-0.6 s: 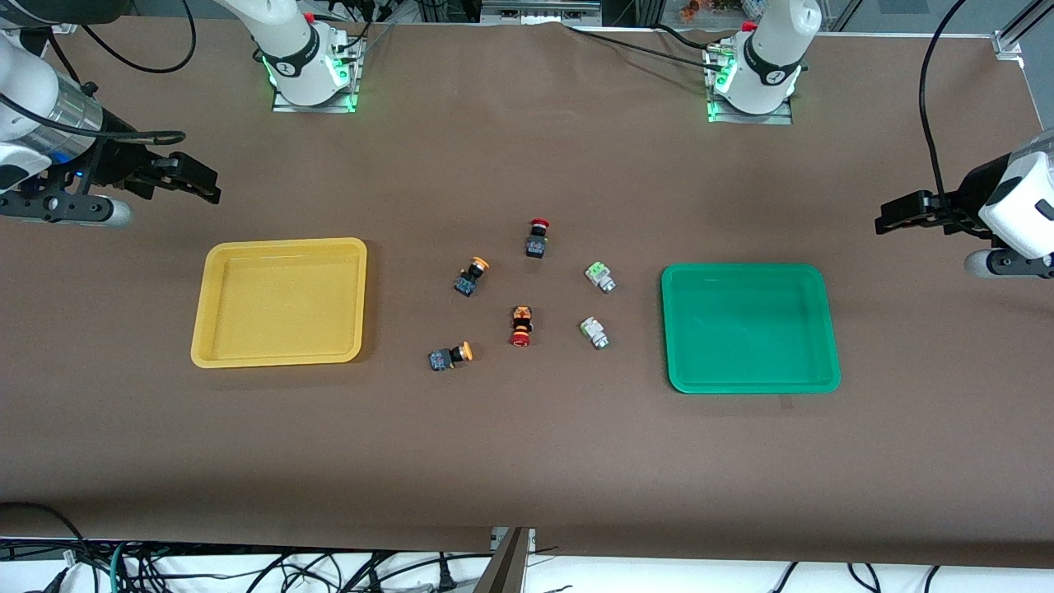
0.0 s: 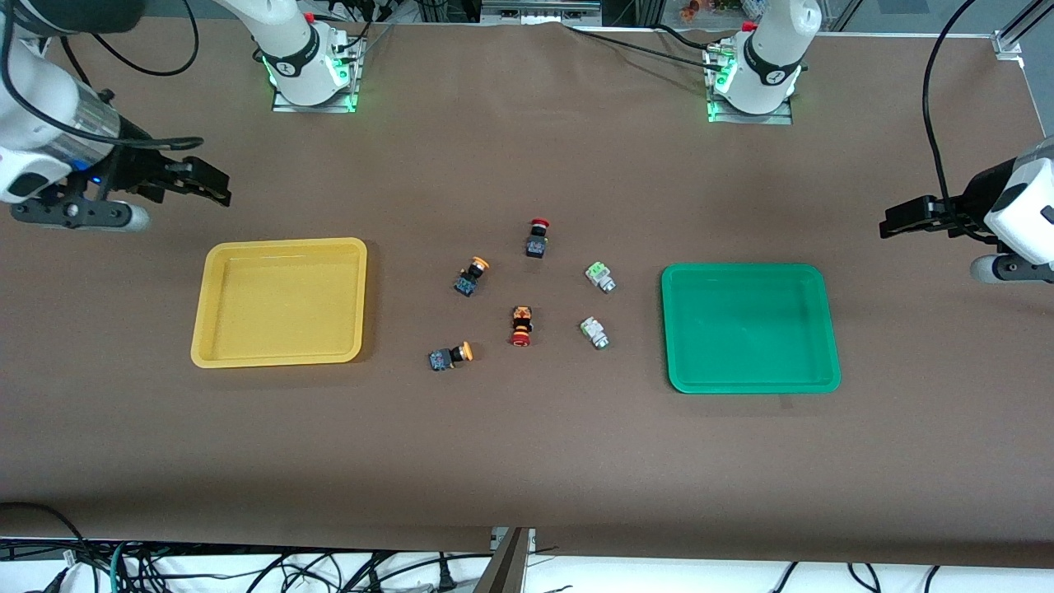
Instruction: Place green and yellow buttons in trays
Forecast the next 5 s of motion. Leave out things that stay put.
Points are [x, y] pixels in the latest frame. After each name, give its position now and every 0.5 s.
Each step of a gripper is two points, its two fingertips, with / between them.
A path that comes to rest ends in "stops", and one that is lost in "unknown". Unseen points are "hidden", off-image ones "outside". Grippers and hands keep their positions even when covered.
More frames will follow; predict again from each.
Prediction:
yellow-capped black button: [450, 356] [450, 356] [450, 356] [449, 355] [444, 354] [437, 352] [373, 333] [308, 315] [290, 310] stops
green and white button: [601, 277] [601, 277] [601, 277] [601, 277] hidden hidden hidden [710, 300] hidden hidden hidden
robot's left gripper: [882, 231]/[946, 229] [843, 243]/[903, 236] [665, 298]/[714, 281] [616, 319]/[657, 300] [592, 301]/[630, 282] [591, 286]/[620, 273] [606, 292]/[621, 285] [691, 313]/[704, 313] [705, 303]/[722, 305] [656, 326]/[697, 316] [587, 350]/[623, 329]
robot's right gripper: [165, 198]/[226, 201] [268, 277]/[316, 295] [382, 336]/[410, 370] [443, 332]/[464, 368] [448, 337]/[467, 369] [440, 343]/[449, 354] [303, 318]/[317, 323] [286, 303]/[301, 306] [286, 295]/[324, 304] [387, 267]/[423, 288] [448, 260]/[479, 284]

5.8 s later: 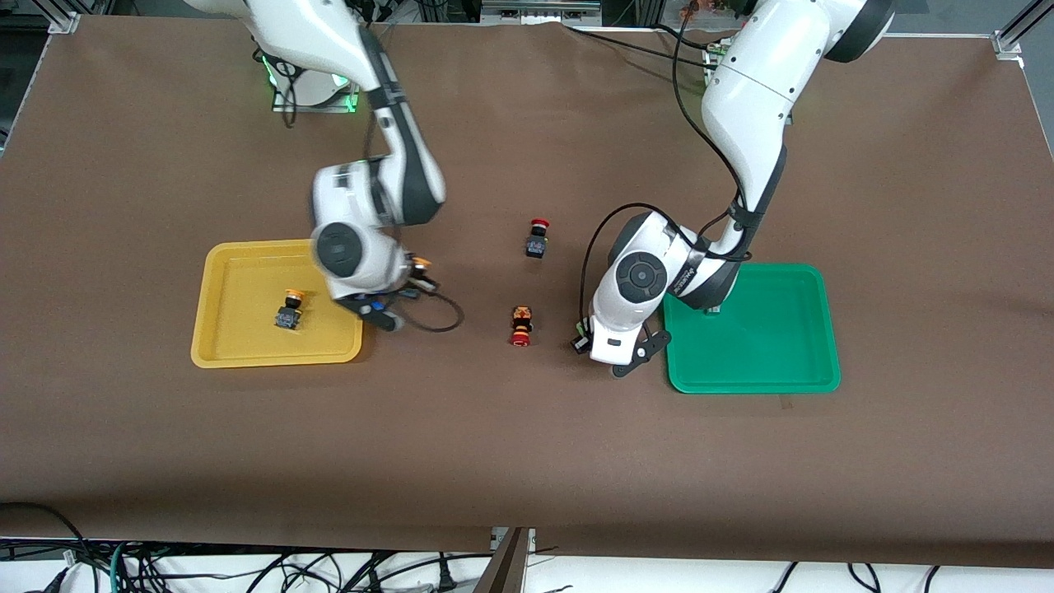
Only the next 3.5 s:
yellow-capped black button: [412, 278] [330, 297] [332, 306] stops
green and white button: [588, 341] [683, 343] [771, 309] stops
robot's left gripper: [588, 345]/[599, 337] [675, 357]/[690, 354] [770, 324]/[785, 328] [762, 322]/[800, 327] [861, 271]/[923, 274] [904, 215]/[969, 210] [895, 223]/[959, 218] [893, 225]/[957, 221]
robot's right gripper: [403, 274]/[421, 283] [316, 294]/[336, 298] [310, 298]/[348, 305] [321, 288]/[363, 300] [302, 261]/[351, 272] [240, 214]/[295, 220] [178, 173]/[236, 175] [179, 176]/[239, 177]

